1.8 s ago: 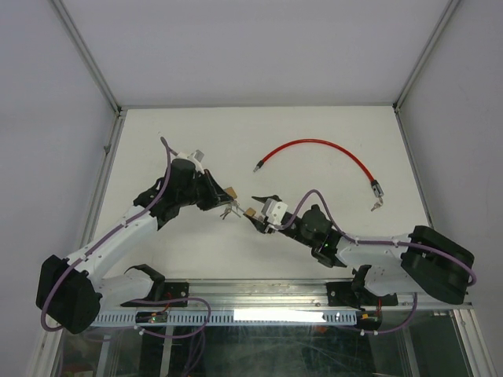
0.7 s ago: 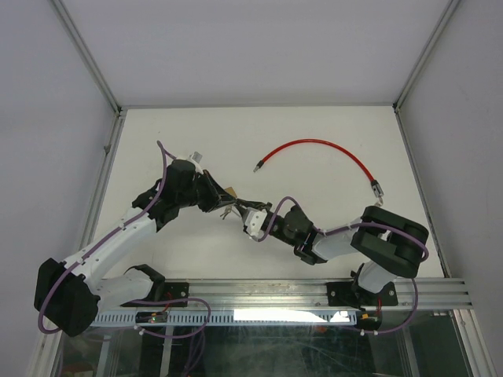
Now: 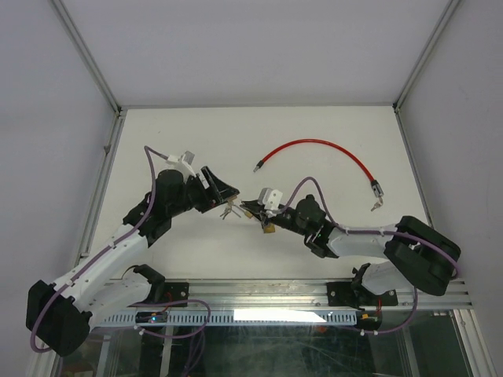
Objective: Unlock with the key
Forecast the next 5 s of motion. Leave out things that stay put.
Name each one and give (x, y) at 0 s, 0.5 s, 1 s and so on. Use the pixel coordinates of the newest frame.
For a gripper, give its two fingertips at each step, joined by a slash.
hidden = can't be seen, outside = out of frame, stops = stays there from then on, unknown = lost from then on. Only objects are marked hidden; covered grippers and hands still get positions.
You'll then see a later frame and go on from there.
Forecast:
small silver keys: (241, 207) (252, 201) (252, 215) (251, 222) (251, 220) (251, 220) (252, 213) (254, 208) (255, 208) (261, 209) (283, 210)
robot's left gripper: (226, 198)/(238, 191) (239, 196)/(246, 200) (247, 197)/(250, 203) (253, 204)/(254, 209) (255, 205)/(255, 208) (255, 203)/(255, 204) (254, 200)/(254, 200) (255, 200)/(255, 200) (255, 200)/(255, 200) (252, 198)/(257, 202) (257, 202)/(275, 200)
robot's right gripper: (240, 204)/(240, 204) (255, 196)/(255, 196) (248, 221)/(248, 221) (249, 213)/(249, 213) (249, 212)/(249, 212) (249, 212)/(249, 212) (252, 217)/(254, 208) (255, 209)/(256, 203) (254, 206)/(254, 206) (259, 211)/(259, 211) (288, 207)/(288, 207)

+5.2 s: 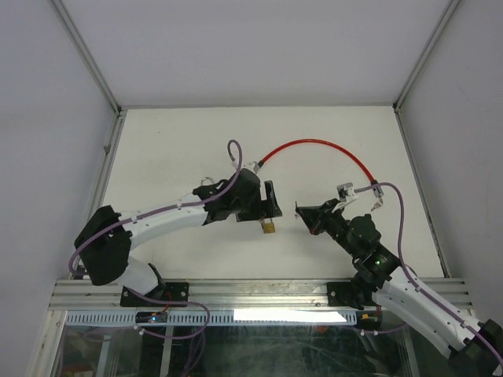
medium brass padlock: (268, 225) (268, 225) (268, 225) (266, 226) (251, 236) (248, 239) (248, 238) (253, 210) (259, 207) stops
small silver keys: (296, 210) (301, 213) (303, 214) (303, 214) (302, 216) (300, 217) (294, 222) (281, 228) (269, 225) (265, 221) (265, 221)
robot's left gripper: (258, 217)/(280, 214) (261, 229)/(279, 228) (262, 228)/(275, 228) (262, 228)/(272, 228) (240, 242)/(252, 242) (242, 242)/(256, 242) (243, 241)/(253, 240) (249, 212)/(258, 209) (255, 209)/(264, 206) (259, 209)/(267, 206) (259, 208)/(268, 205)
robot's right gripper: (297, 208)/(297, 208) (304, 211)/(304, 211) (305, 212)/(305, 212) (305, 212)/(305, 212) (302, 215)/(302, 215) (301, 216)/(301, 216) (295, 221)/(295, 221) (281, 227)/(281, 227) (269, 224)/(269, 224) (265, 217)/(265, 217) (265, 218)/(265, 218)

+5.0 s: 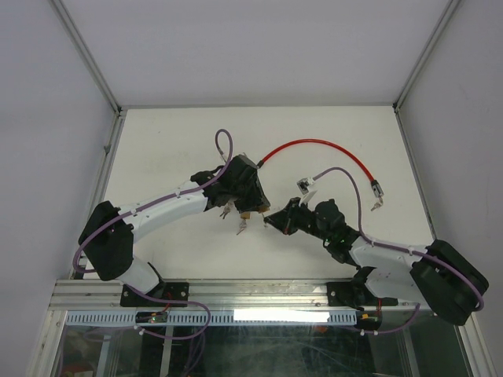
medium brass padlock: (263, 206) (263, 205) (263, 205) (263, 205) (263, 205) (263, 205) (263, 206) (263, 206) (263, 207) (257, 199) (256, 196)
small silver keys: (265, 221) (267, 220) (268, 220) (267, 220) (267, 219) (267, 219) (267, 218) (267, 216) (267, 214) (262, 205) (261, 203)
robot's left gripper: (259, 208)/(268, 205) (259, 208)/(268, 204) (259, 207)/(268, 203) (260, 207)/(268, 203) (260, 206)/(269, 203) (259, 207)/(268, 204) (260, 207)/(268, 204) (260, 207)/(268, 203) (262, 208)/(270, 203) (253, 201)/(259, 195) (255, 200)/(260, 193)
robot's right gripper: (265, 218)/(265, 218) (267, 217)/(267, 217) (268, 219)/(268, 219) (268, 216)/(268, 216) (267, 218)/(267, 218) (267, 217)/(267, 217) (268, 216)/(268, 216) (267, 212)/(267, 212) (268, 209)/(268, 209) stops

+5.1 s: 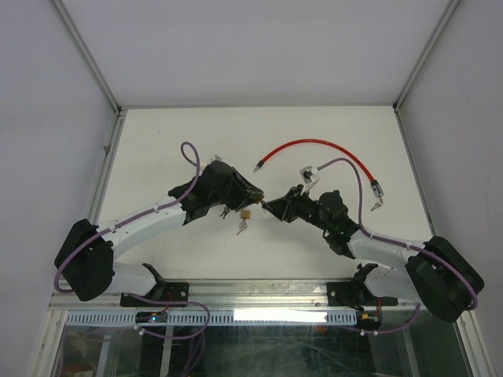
medium brass padlock: (256, 196) (256, 195) (255, 193) (254, 192) (256, 197) (262, 208) (263, 212) (263, 213) (274, 218) (285, 221) (283, 221)
small silver keys: (262, 203) (261, 203) (260, 202) (259, 203) (260, 208) (263, 220) (260, 226) (262, 226) (271, 231) (283, 233) (284, 233)
robot's left gripper: (255, 199)/(261, 192) (256, 199)/(261, 192) (255, 199)/(261, 193) (256, 196)/(259, 192) (255, 197)/(260, 195) (259, 211)/(266, 214) (261, 213)/(267, 217) (260, 214)/(266, 218) (258, 209)/(274, 220) (243, 206)/(259, 209) (234, 203)/(248, 205)
robot's right gripper: (263, 204)/(266, 203) (262, 203)/(262, 203) (262, 202)/(262, 202) (261, 200)/(261, 200) (263, 203)/(265, 203) (268, 199)/(274, 195) (265, 207)/(268, 205) (264, 208)/(264, 208) (272, 213)/(272, 213) (288, 213)/(288, 213) (273, 217)/(273, 217)

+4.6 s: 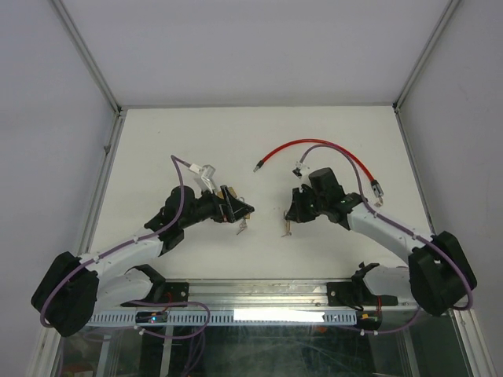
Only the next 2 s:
medium brass padlock: (288, 222) (282, 221) (276, 220) stops
robot's left gripper: (238, 206)/(253, 208) (234, 204)/(248, 205) (219, 204)/(237, 200) (183, 196)/(203, 185) (155, 190)/(180, 183)
robot's right gripper: (287, 217)/(287, 217) (270, 215)/(270, 215) (268, 207)/(280, 205) (298, 188)/(323, 189) (336, 191)/(363, 195)

